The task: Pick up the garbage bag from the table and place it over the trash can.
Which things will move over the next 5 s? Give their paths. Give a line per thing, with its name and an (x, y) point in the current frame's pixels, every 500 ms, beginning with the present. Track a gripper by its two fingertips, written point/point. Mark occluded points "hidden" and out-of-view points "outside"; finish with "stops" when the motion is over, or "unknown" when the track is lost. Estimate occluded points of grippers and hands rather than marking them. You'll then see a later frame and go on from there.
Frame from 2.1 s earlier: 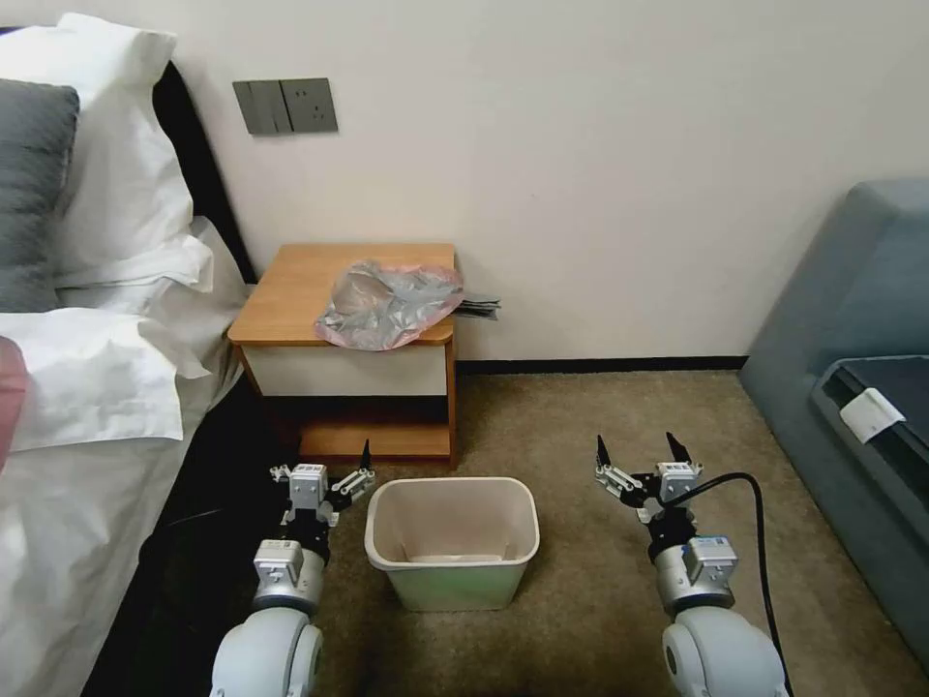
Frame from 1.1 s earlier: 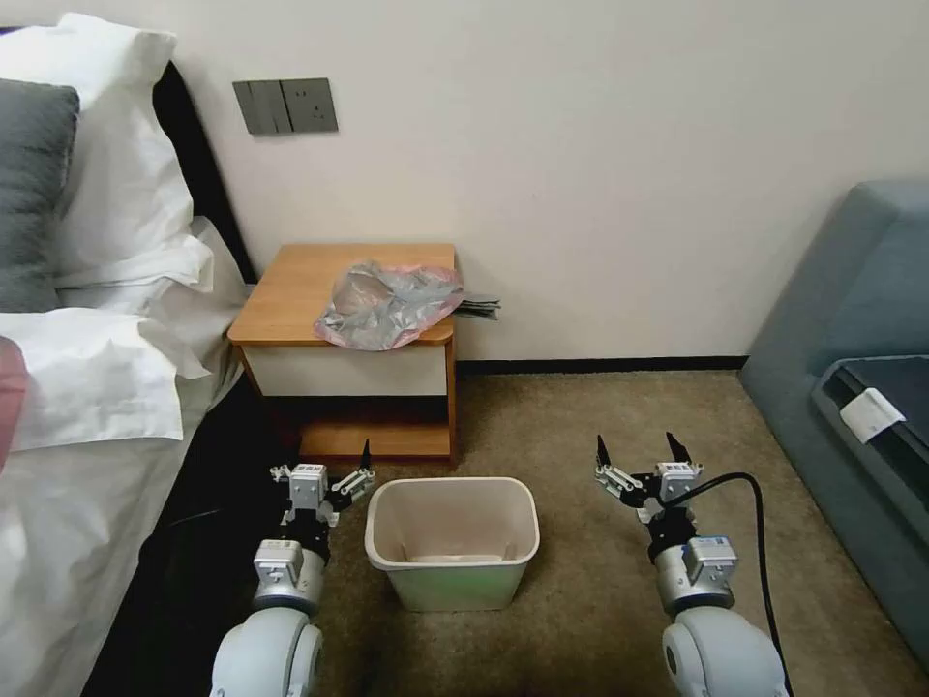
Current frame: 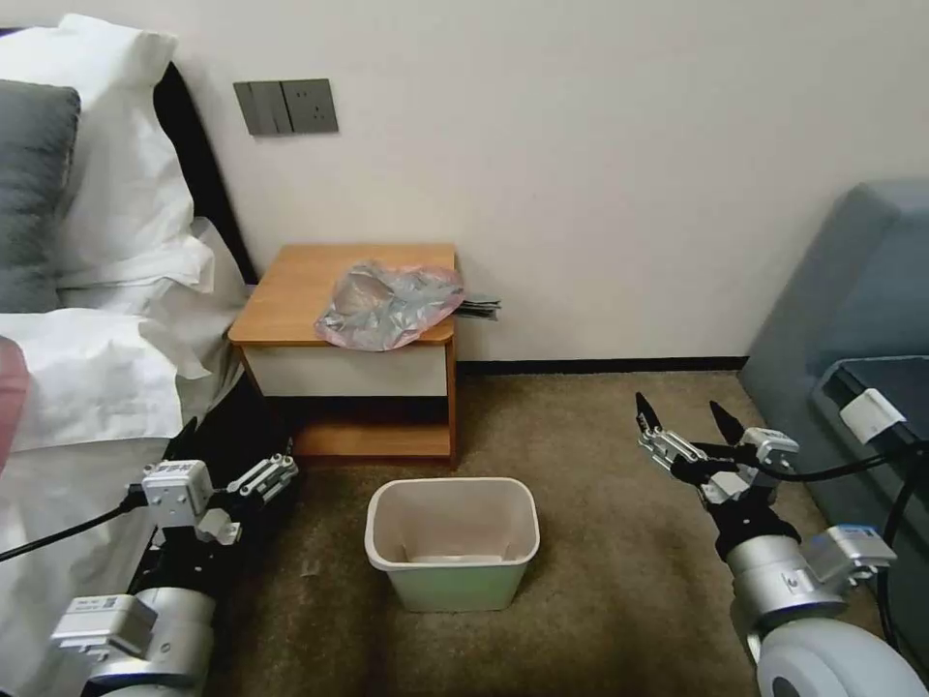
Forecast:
grey garbage bag with pink rim: (393, 305) (393, 305) (393, 304) (393, 304) (393, 305) (386, 331) (375, 424) (372, 538) (376, 542) (385, 531) (391, 530)
robot's left gripper: (196, 420)/(288, 414) (195, 428)/(286, 421) (196, 440)/(285, 432) (194, 448)/(283, 438) (193, 449)/(282, 440) (189, 446)/(280, 436) (195, 433)/(285, 425) (193, 419)/(285, 412) (195, 420)/(285, 412) (241, 445)/(322, 440) (304, 532)/(347, 519)
robot's right gripper: (711, 407)/(639, 397) (637, 391)/(597, 365) (526, 351)/(520, 305) (485, 331)/(479, 287) (485, 318)/(481, 293) (476, 305)/(476, 302) (466, 379)/(466, 378) (462, 484)/(461, 484) (496, 510)/(471, 491) (531, 502)/(486, 468) (551, 490)/(507, 455)

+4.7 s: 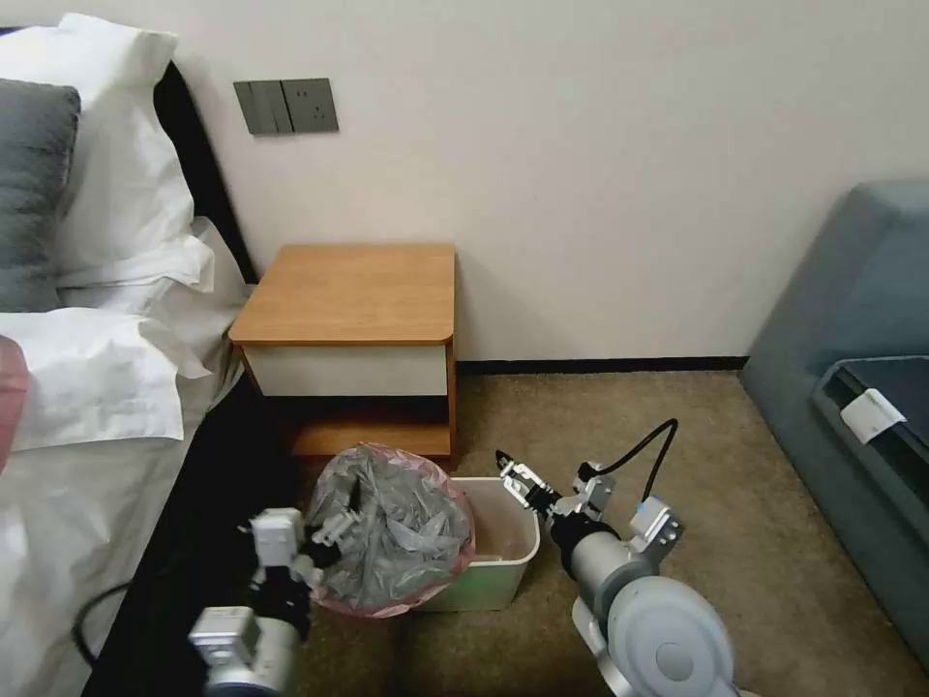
grey garbage bag with pink rim: (389, 530) (392, 529) (395, 529) (399, 524) (408, 521) (414, 520) (420, 518) (423, 518) (429, 518) (434, 517) (425, 492)
pale green trash can: (451, 543) (451, 543) (451, 543) (451, 543) (451, 543) (451, 543) (451, 543) (451, 543) (451, 543) (451, 543) (446, 495)
robot's left gripper: (297, 490)/(362, 485) (307, 543)/(346, 528) (324, 541)/(363, 529) (339, 533)/(379, 525) (349, 530)/(389, 524) (360, 522)/(400, 518) (335, 510)/(374, 505) (350, 514)/(387, 510) (367, 511)/(396, 507) (377, 514)/(395, 510) (370, 482)/(374, 482)
robot's right gripper: (545, 488)/(501, 454) (550, 493)/(506, 458) (545, 497)/(499, 465) (537, 496)/(490, 465) (536, 498)/(490, 467) (541, 497)/(495, 465) (525, 500)/(479, 469) (525, 496)/(478, 466) (532, 498)/(487, 467) (538, 500)/(493, 467) (546, 455)/(496, 434)

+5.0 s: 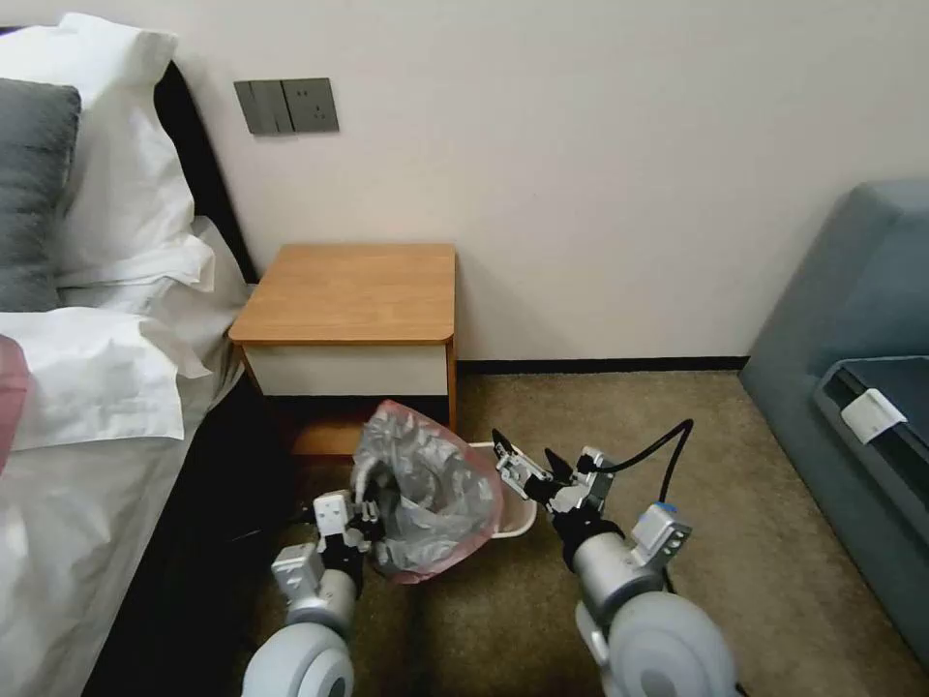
grey garbage bag with pink rim: (425, 492) (415, 476) (416, 473) (415, 470) (413, 468) (412, 468) (410, 470) (411, 462) (419, 444) (426, 441) (428, 442)
pale green trash can: (446, 495) (436, 478) (437, 475) (435, 473) (433, 473) (433, 474) (433, 475) (434, 478) (438, 475) (435, 461) (431, 459)
robot's left gripper: (370, 482)/(374, 482) (356, 458)/(360, 458) (355, 447)/(358, 447) (356, 447)/(359, 447) (349, 434)/(353, 434) (354, 433)/(358, 433) (356, 441)/(359, 441) (347, 456)/(351, 455) (356, 455)/(360, 455) (348, 441)/(351, 440) (349, 444)/(352, 443)
robot's right gripper: (546, 455)/(496, 434) (505, 445)/(446, 468) (491, 448)/(452, 454) (497, 443)/(462, 448) (495, 444)/(458, 452) (484, 444)/(450, 450) (460, 448)/(460, 449) (452, 411)/(452, 412) (486, 373)/(486, 373) (526, 395)/(526, 395) (540, 406)/(529, 401)

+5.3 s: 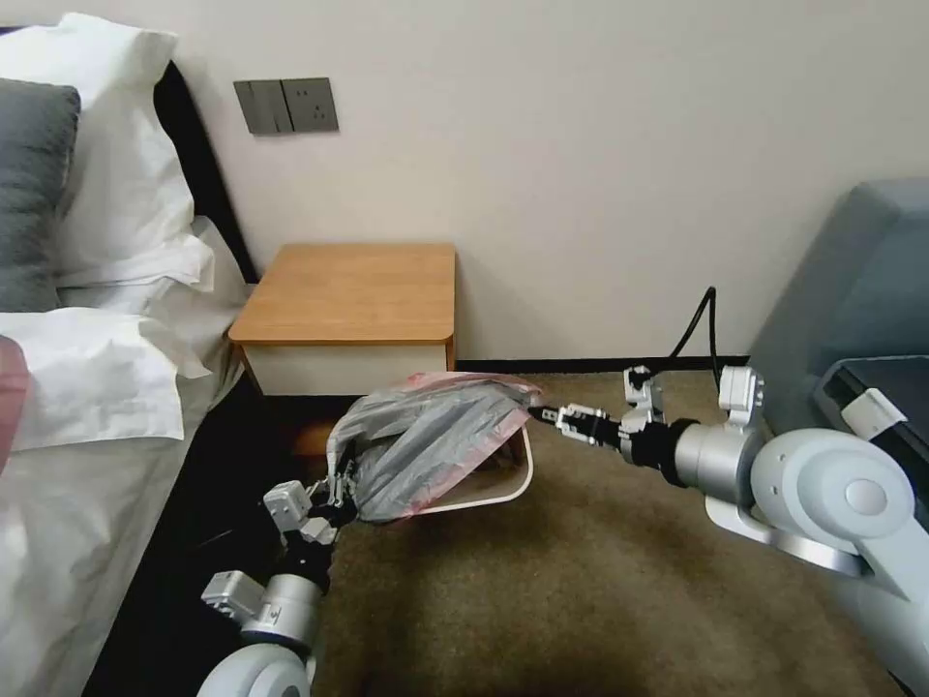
grey garbage bag with pink rim: (428, 441) (430, 436) (426, 437) (427, 435) (428, 433) (427, 431) (417, 430) (409, 425) (404, 426) (409, 427) (415, 426)
pale green trash can: (431, 459) (428, 453) (424, 452) (426, 451) (428, 450) (427, 449) (413, 435) (405, 428) (401, 429) (405, 430) (412, 430)
robot's left gripper: (349, 443)/(352, 442) (345, 442)/(348, 441) (341, 446)/(344, 445) (345, 442)/(348, 441) (345, 440)/(348, 439) (343, 439)/(346, 438) (330, 434)/(333, 433) (320, 431)/(323, 430) (318, 434)/(321, 432) (322, 433)/(324, 432) (328, 432)/(331, 431)
robot's right gripper: (560, 426)/(534, 416) (591, 459)/(542, 439) (524, 445)/(491, 399) (492, 462)/(453, 421) (473, 439)/(453, 424) (460, 435)/(460, 435) (478, 478)/(478, 478) (490, 481)/(488, 480) (504, 443)/(483, 421) (503, 442)/(468, 405) (487, 426)/(459, 398)

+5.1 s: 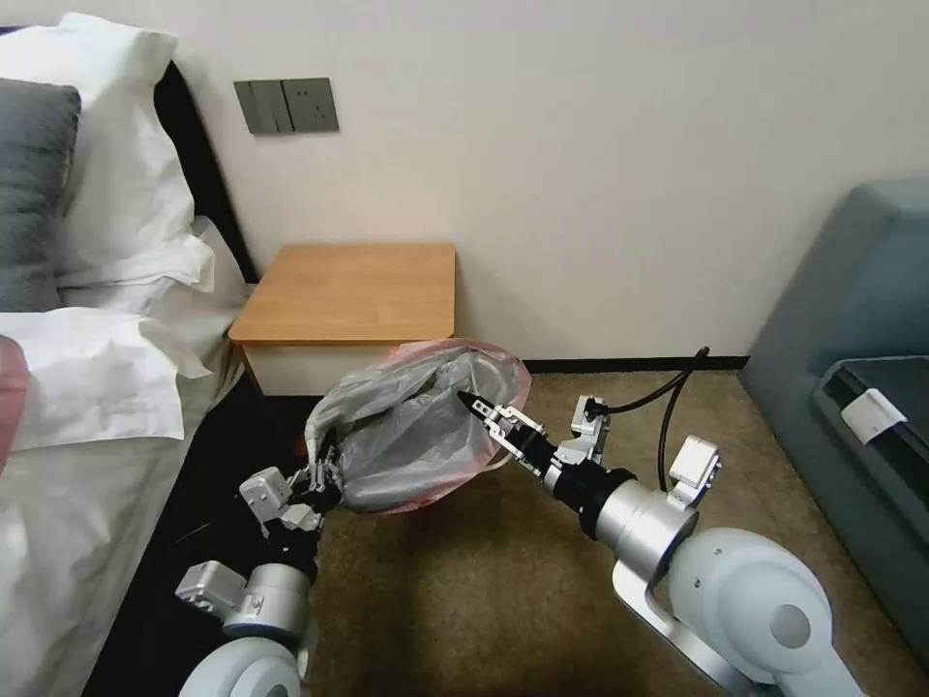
grey garbage bag with pink rim: (417, 425) (418, 424) (414, 425) (408, 433) (402, 433) (406, 422) (404, 425) (408, 430) (413, 438) stops
pale green trash can: (414, 430) (415, 431) (412, 430) (398, 427) (389, 423) (395, 415) (394, 416) (397, 421) (403, 430) (406, 436) (410, 439)
robot's left gripper: (329, 431)/(332, 430) (332, 431)/(335, 430) (328, 429)/(331, 428) (314, 424)/(316, 422) (305, 422)/(308, 421) (310, 424)/(312, 422) (311, 423)/(313, 422) (312, 425)/(314, 424) (317, 430)/(320, 429) (321, 432)/(324, 431) (324, 436)/(327, 435)
robot's right gripper: (484, 421)/(462, 398) (474, 410)/(473, 409) (475, 427)/(475, 427) (494, 465)/(494, 464) (500, 468)/(500, 467) (515, 428)/(513, 426) (543, 423)/(514, 410) (565, 386)/(495, 419) (522, 371)/(471, 423) (498, 380)/(478, 403) (493, 376)/(492, 376)

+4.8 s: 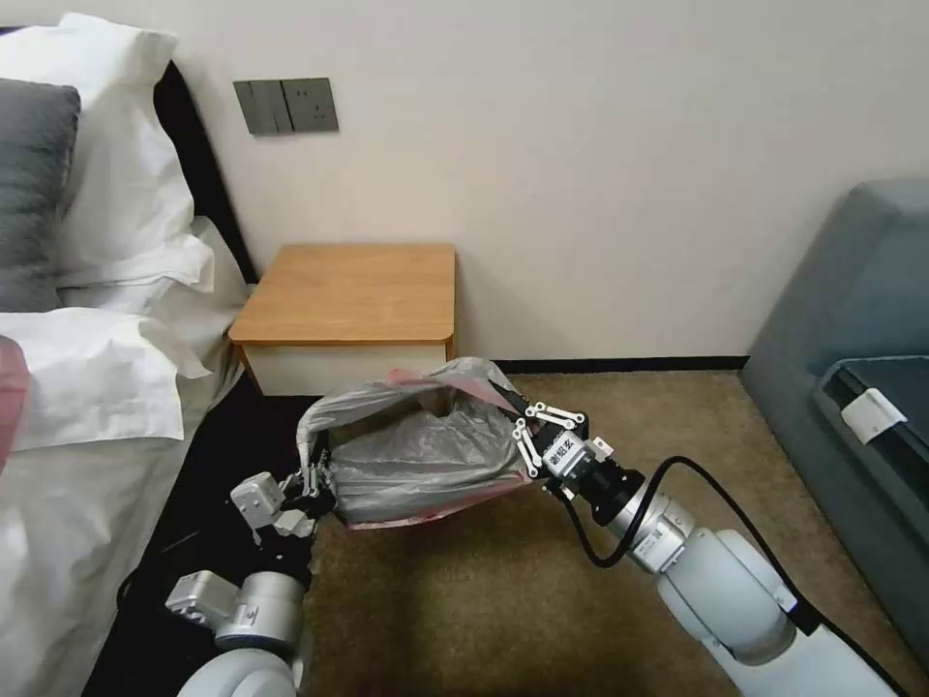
grey garbage bag with pink rim: (415, 444) (418, 444) (424, 441) (418, 435) (409, 429) (399, 424) (396, 430) (393, 436) (390, 463) (386, 461) (385, 457)
pale green trash can: (406, 437) (415, 441) (420, 439) (414, 432) (406, 425) (398, 420) (395, 426) (392, 432) (390, 462) (386, 459) (385, 456)
robot's right gripper: (491, 386)/(489, 388) (505, 358)/(505, 359) (514, 369)/(514, 369) (507, 408)/(507, 408) (529, 396)/(508, 399) (567, 441)/(512, 434) (577, 452)/(520, 447) (588, 444)/(527, 440) (482, 391)/(436, 453) (365, 440)/(358, 468) (364, 444)/(364, 444)

